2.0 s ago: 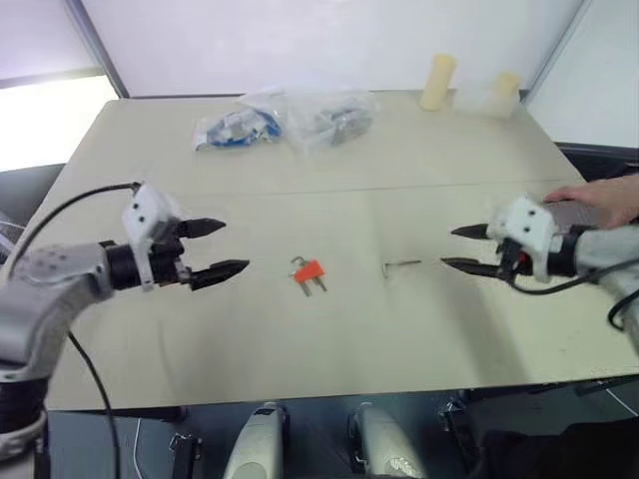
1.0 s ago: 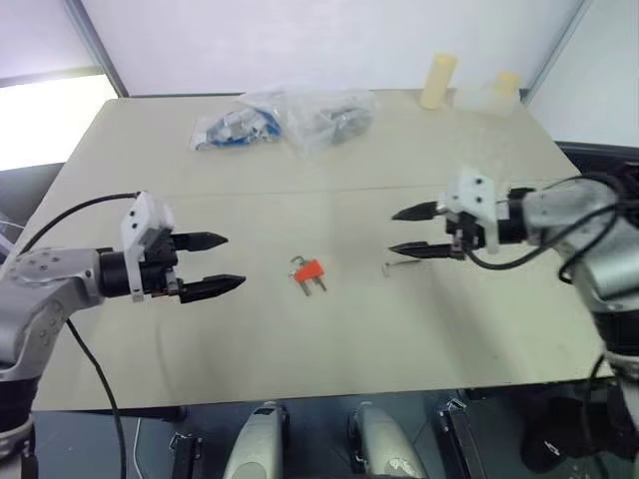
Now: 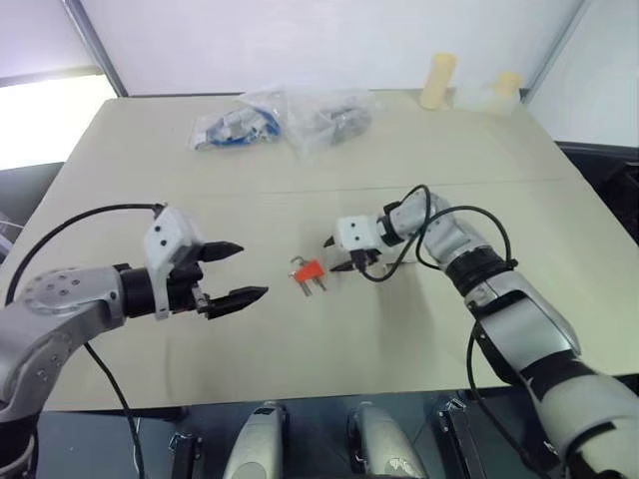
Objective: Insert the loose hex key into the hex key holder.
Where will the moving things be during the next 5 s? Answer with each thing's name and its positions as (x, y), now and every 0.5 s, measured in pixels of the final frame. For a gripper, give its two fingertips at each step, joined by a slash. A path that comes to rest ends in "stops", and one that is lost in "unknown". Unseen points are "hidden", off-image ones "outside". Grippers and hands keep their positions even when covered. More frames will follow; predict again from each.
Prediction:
orange hex key holder with keys: (309, 272) (307, 273) (302, 275) (299, 275) (299, 267) (300, 245) (297, 189) (294, 196) (290, 196) (292, 200) (291, 204)
left gripper: (245, 249)/(269, 288) (239, 248)/(264, 288) (232, 250)/(256, 289) (233, 250)/(257, 289) (232, 251)/(257, 289) (235, 251)/(260, 289) (256, 191)/(278, 222) (281, 185)/(298, 216) (288, 183)/(302, 209) (293, 191)/(298, 199) (292, 195)/(298, 203)
right gripper: (323, 245)/(329, 270) (315, 257)/(322, 281) (308, 257)/(314, 281) (305, 256)/(311, 279) (303, 250)/(308, 271) (306, 234)/(308, 249) (310, 175)/(310, 196) (307, 183)/(307, 203) (304, 181)/(303, 203) (304, 185)/(304, 207) (311, 186)/(310, 210)

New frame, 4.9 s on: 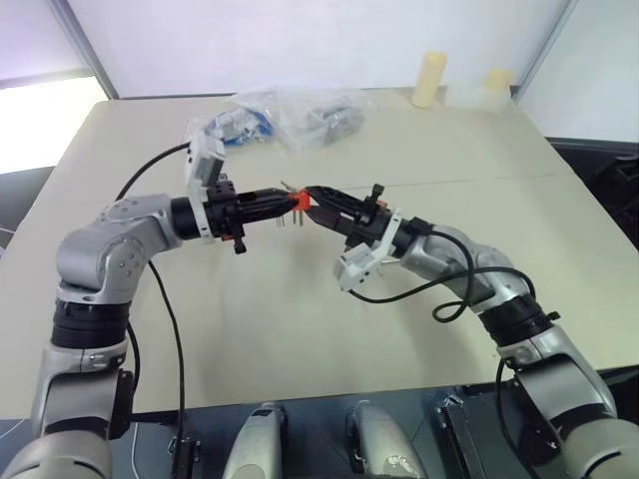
orange hex key holder with keys: (292, 203) (288, 209) (285, 216) (285, 217) (284, 215) (282, 214) (284, 211) (286, 202) (287, 199) stops
silver L-shaped hex key: (392, 262) (392, 262) (392, 262) (392, 262) (392, 262) (391, 258) (386, 160) (344, 133) (300, 152) (286, 156) (286, 157)
left gripper: (293, 194)/(299, 202) (289, 201)/(294, 208) (286, 208)/(290, 215) (286, 209)/(290, 216) (284, 207)/(288, 214) (282, 206)/(287, 214) (284, 203)/(288, 211) (286, 194)/(290, 202) (287, 189)/(292, 197) stops
right gripper: (304, 188)/(304, 209) (339, 181)/(337, 216) (374, 175)/(370, 224) (379, 201)/(380, 245) (378, 231)/(393, 266) (384, 249)/(388, 259) (383, 157)/(382, 162) (343, 129)/(340, 134) (300, 146)/(296, 151) (286, 149)/(282, 154) (287, 151)/(283, 156)

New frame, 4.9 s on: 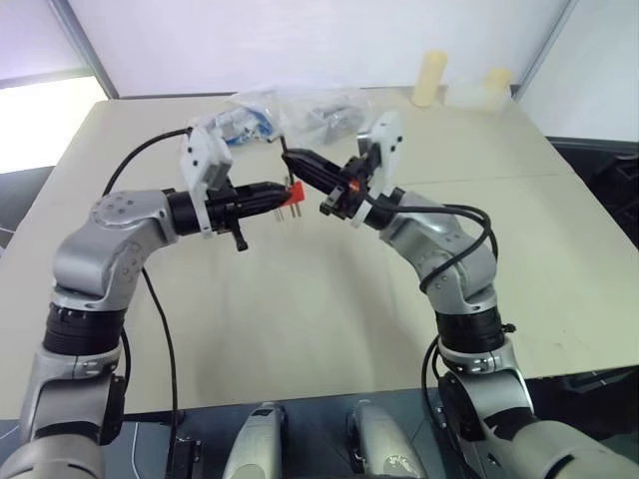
orange hex key holder with keys: (287, 197) (284, 196) (282, 190) (280, 186) (280, 185) (279, 185) (278, 184) (278, 184) (284, 183) stops
silver L-shaped hex key: (286, 157) (290, 159) (290, 150) (289, 145) (289, 145) (289, 144) (289, 146) (289, 149) (292, 142) (284, 137) (278, 134)
left gripper: (287, 187)/(292, 195) (287, 187)/(292, 195) (283, 181)/(288, 189) (280, 177)/(285, 185) (280, 176)/(285, 184) (280, 175)/(285, 183) (280, 174)/(286, 183) stops
right gripper: (286, 151)/(282, 156) (291, 153)/(287, 158) (291, 143)/(287, 148) (290, 138)/(286, 142) (289, 138)/(285, 143) (289, 136)/(285, 141) (289, 138)/(285, 144) (289, 141)/(285, 147) (291, 137)/(287, 142) (283, 132)/(279, 137) (277, 128)/(273, 133)

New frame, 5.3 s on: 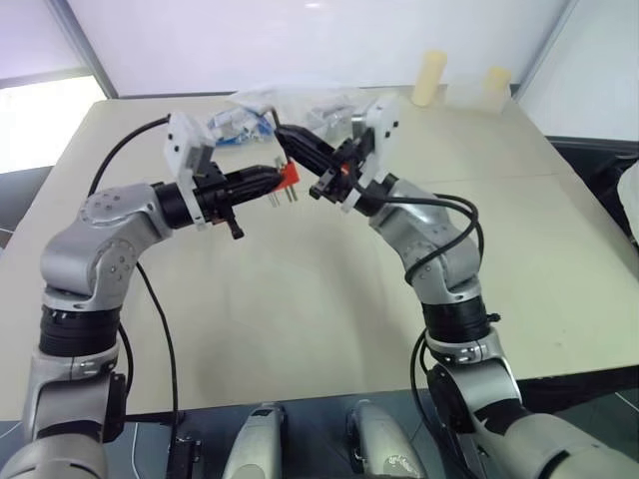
orange hex key holder with keys: (282, 179) (282, 178) (281, 176) (280, 174) (278, 181) (273, 194) (264, 215) (266, 214) (266, 212) (264, 209) (265, 204)
silver L-shaped hex key: (279, 132) (279, 129) (277, 132) (274, 135) (263, 151) (254, 167) (251, 190) (255, 191) (256, 188) (261, 179) (276, 176)
left gripper: (278, 169)/(284, 177) (278, 169)/(284, 177) (278, 166)/(284, 174) (278, 162)/(284, 171) (274, 169)/(280, 178) (268, 184)/(273, 192) (260, 205)/(265, 213) (262, 204)/(267, 213) (262, 202)/(267, 211) (262, 200)/(267, 208) (266, 195)/(271, 203)
right gripper: (278, 126)/(274, 131) (278, 123)/(274, 128) (280, 121)/(272, 129) (284, 118)/(270, 131) (315, 125)/(285, 152) (346, 140)/(313, 171) (332, 146)/(300, 179) (300, 166)/(273, 208) (276, 170)/(254, 204) (264, 176)/(259, 182) (276, 171)/(271, 177)

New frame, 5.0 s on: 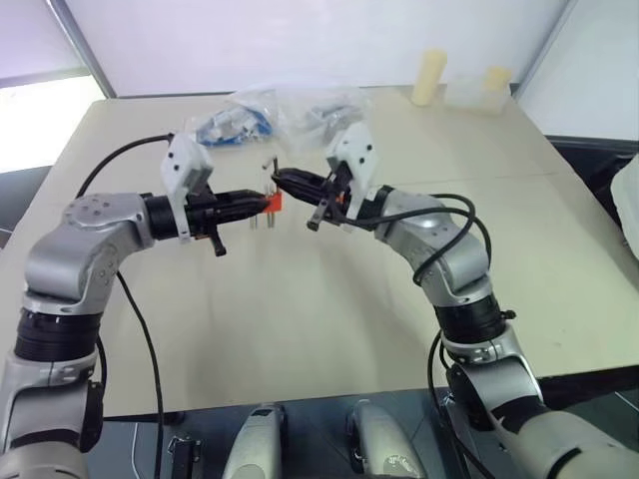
orange hex key holder with keys: (265, 204) (264, 198) (266, 196) (265, 194) stops
silver L-shaped hex key: (276, 176) (272, 167) (267, 151) (272, 153) stops
left gripper: (266, 195)/(271, 203) (264, 188)/(269, 196) (266, 186)/(271, 194) (266, 184)/(271, 192) stops
right gripper: (276, 171)/(271, 177) (273, 163)/(268, 169) (266, 146)/(262, 151) (271, 149)/(267, 154) (274, 151)/(269, 157) stops

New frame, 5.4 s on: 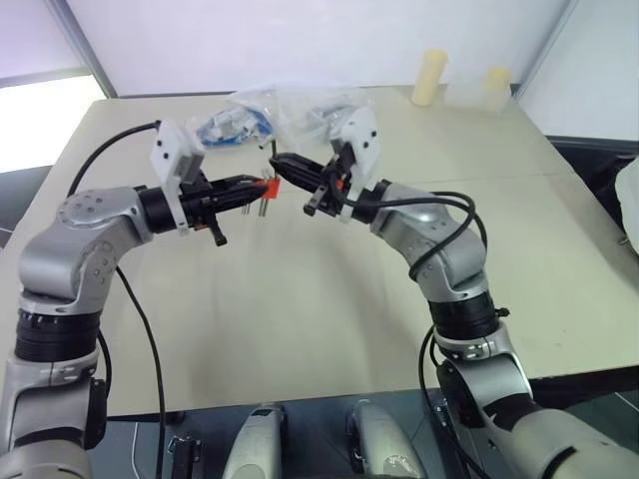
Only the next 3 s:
orange hex key holder with keys: (262, 190) (263, 185) (263, 180) (265, 182) (285, 199) (316, 228) (315, 258)
silver L-shaped hex key: (275, 159) (279, 157) (278, 164) (276, 187) (296, 204) (326, 233) (324, 258)
left gripper: (264, 179)/(270, 188) (264, 175)/(270, 184) (263, 170)/(269, 179) (265, 171)/(270, 179) (284, 190)/(289, 196) (314, 219)/(319, 223) (315, 246)/(321, 248)
right gripper: (274, 155)/(269, 161) (277, 152)/(273, 157) (279, 153)/(272, 160) (294, 157)/(277, 173) (335, 177)/(321, 194) (345, 182)/(328, 197) (355, 177)/(338, 192)

